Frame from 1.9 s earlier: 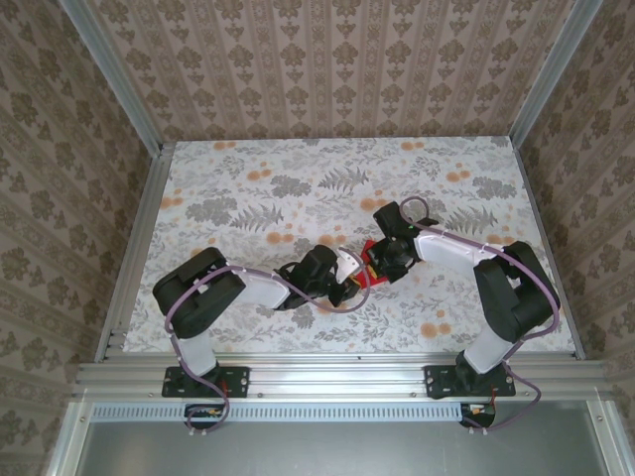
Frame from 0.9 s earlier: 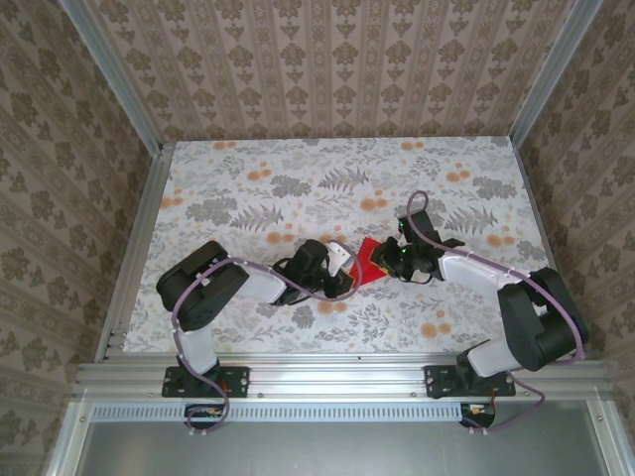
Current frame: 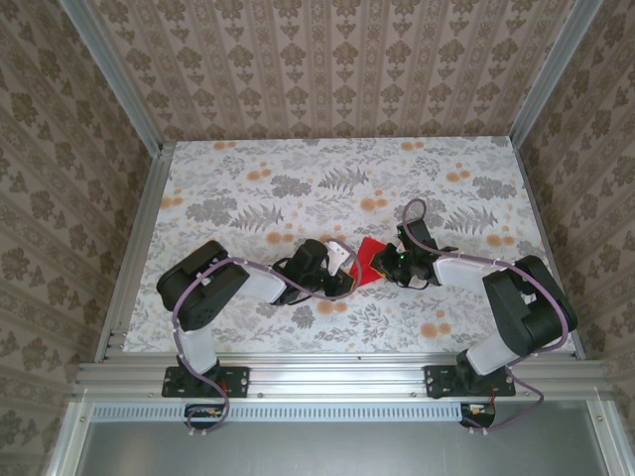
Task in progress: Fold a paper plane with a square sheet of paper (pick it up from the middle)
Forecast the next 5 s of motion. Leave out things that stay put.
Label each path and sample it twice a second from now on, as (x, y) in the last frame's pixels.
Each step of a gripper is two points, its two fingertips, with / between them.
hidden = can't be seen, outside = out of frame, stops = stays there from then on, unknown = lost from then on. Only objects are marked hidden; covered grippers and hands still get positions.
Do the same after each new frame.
robot's left gripper: (356, 278)/(358, 279) (355, 272)/(362, 277) (362, 260)/(369, 264) (361, 266)/(365, 268) (361, 264)/(362, 264) (361, 261)/(361, 261) (360, 261)/(360, 261) (359, 261)/(359, 261) (359, 262)/(363, 260) (349, 262)/(355, 260) (354, 265)/(361, 263)
robot's right gripper: (373, 265)/(376, 268) (371, 264)/(379, 270) (370, 262)/(378, 269) (370, 261)/(377, 268) (370, 260)/(377, 268) (369, 250)/(377, 257) (364, 255)/(373, 261) stops

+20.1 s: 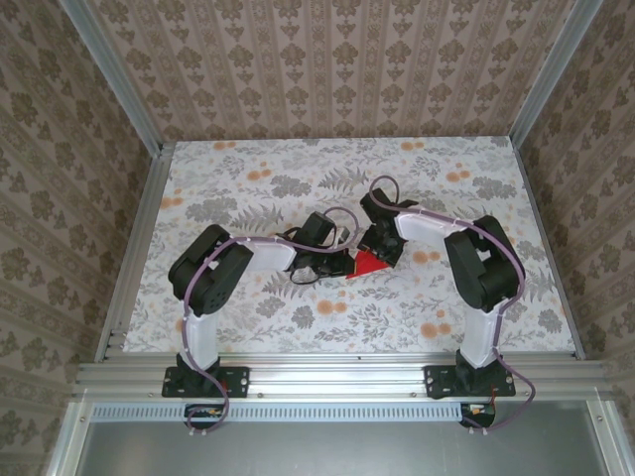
red folded paper: (377, 250) (381, 255) (382, 256) (382, 256) (382, 256) (374, 257) (362, 258) stops
robot's left gripper: (357, 269)/(358, 269) (355, 269)/(356, 269) (356, 269)/(357, 269) (356, 269)/(357, 269) (356, 269)/(357, 269) (352, 266)/(355, 265) (341, 261)/(342, 261) (343, 265)/(343, 265) (341, 267)/(342, 266) (341, 266)/(342, 266) (348, 266)/(350, 265)
robot's right gripper: (370, 253)/(387, 263) (370, 245)/(391, 255) (364, 246)/(370, 249) (362, 250)/(365, 252) (364, 253)/(368, 255) (360, 254)/(363, 255) (343, 260)/(345, 261) (342, 259)/(344, 260) (339, 249)/(345, 252) (347, 259)/(351, 261) (348, 260)/(350, 261)

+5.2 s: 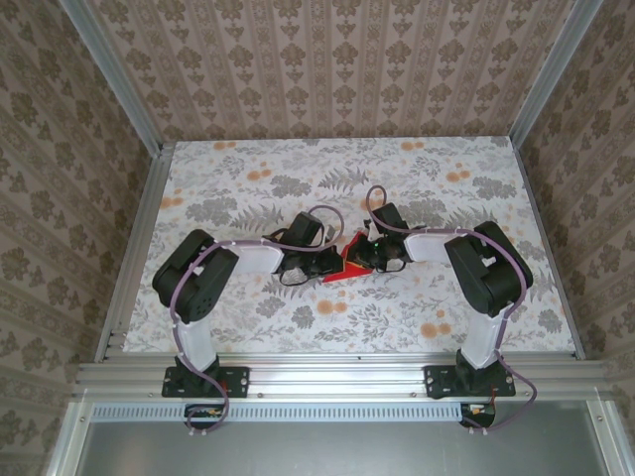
robot's left gripper: (347, 267)/(347, 267) (345, 270)/(345, 270) (343, 269)/(344, 269) (341, 270)/(341, 270) (341, 271)/(341, 271) (341, 271)/(341, 271) (341, 272)/(341, 272) (340, 273)/(341, 272) (330, 256)/(342, 254) (323, 261)/(337, 260) (306, 255)/(326, 251)
robot's right gripper: (348, 260)/(350, 261) (347, 260)/(350, 261) (346, 259)/(347, 260) (357, 251)/(358, 251) (380, 234)/(382, 235) (350, 247)/(352, 247) (346, 261)/(347, 262) (385, 232)/(389, 235) (379, 239)/(396, 249) (358, 247)/(372, 255) (344, 244)/(354, 251)

